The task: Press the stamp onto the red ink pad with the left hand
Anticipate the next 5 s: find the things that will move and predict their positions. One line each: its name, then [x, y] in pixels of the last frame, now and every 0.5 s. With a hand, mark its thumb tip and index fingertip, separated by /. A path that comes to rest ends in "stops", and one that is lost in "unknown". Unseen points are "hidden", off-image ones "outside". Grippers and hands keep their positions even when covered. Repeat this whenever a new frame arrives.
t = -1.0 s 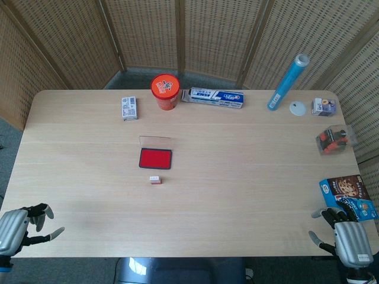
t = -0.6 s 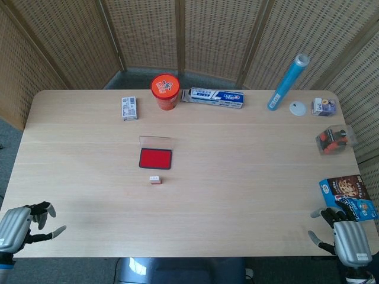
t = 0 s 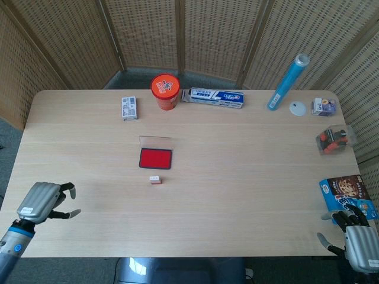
small white and red stamp: [155, 180] [155, 180] [155, 180] [155, 180] [155, 180] [155, 180] [155, 180] [155, 180] [154, 177] [146, 164] [147, 159]
left robot hand: [81, 210]/[73, 198] [105, 188]/[107, 175] [126, 182]/[130, 166] [141, 183]/[145, 171] [151, 185]/[154, 174] [153, 184]/[155, 175] [154, 183]/[155, 176] [155, 182]/[155, 176] [153, 179]/[153, 173] [145, 167]/[145, 160] [146, 161]/[145, 155]
right robot hand: [317, 233]/[322, 218] [320, 232]/[324, 217] [322, 231]/[327, 216] [326, 232]/[331, 217] [331, 234]/[337, 219] [335, 236]/[341, 221] [336, 236]/[342, 221] stops

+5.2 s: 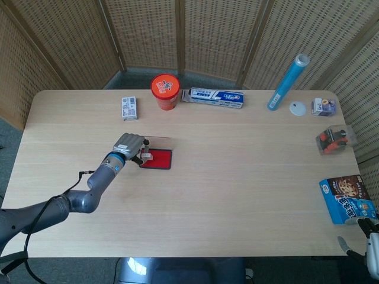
small white and red stamp: [147, 156] [151, 157] [151, 157] [151, 158] [146, 167] [134, 181] [141, 187] stops
left robot hand: [147, 159]/[146, 153] [151, 159]/[149, 153] [152, 158]/[150, 153] [152, 160]/[150, 154] [147, 169]/[145, 163] [133, 183]/[131, 176] [140, 189]/[138, 183] [143, 191]/[139, 185] [142, 193]/[137, 187] [139, 193]/[134, 186] [136, 195]/[130, 186]

